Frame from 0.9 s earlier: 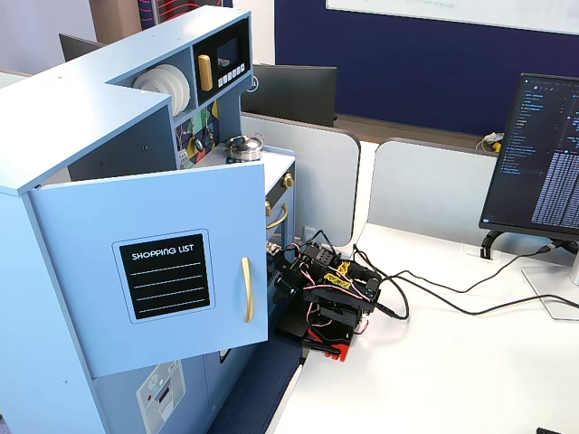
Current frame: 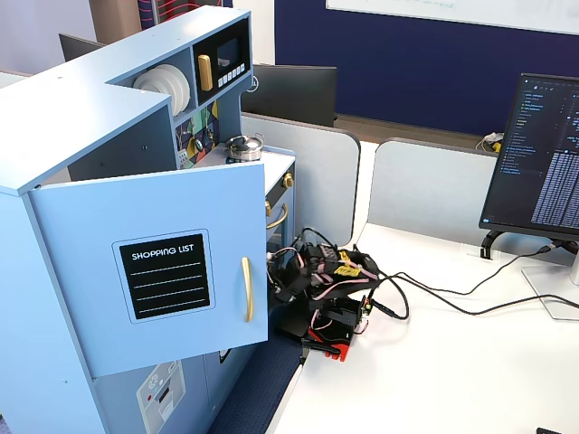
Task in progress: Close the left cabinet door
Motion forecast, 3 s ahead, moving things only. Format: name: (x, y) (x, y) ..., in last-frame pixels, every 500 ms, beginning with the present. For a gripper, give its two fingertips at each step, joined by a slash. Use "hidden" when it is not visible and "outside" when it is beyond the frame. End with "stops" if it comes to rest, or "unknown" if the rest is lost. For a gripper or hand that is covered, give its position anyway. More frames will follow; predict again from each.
blue cabinet door with shopping list: (160, 266) (160, 266) (160, 266) (144, 250) (128, 237) (120, 234) (120, 234)
black robot gripper: (259, 317)/(264, 321) (303, 354)/(318, 358) (276, 378)/(292, 385) (211, 329)/(222, 339) (170, 290)/(176, 302) (216, 292)/(221, 299) (263, 303)/(267, 305)

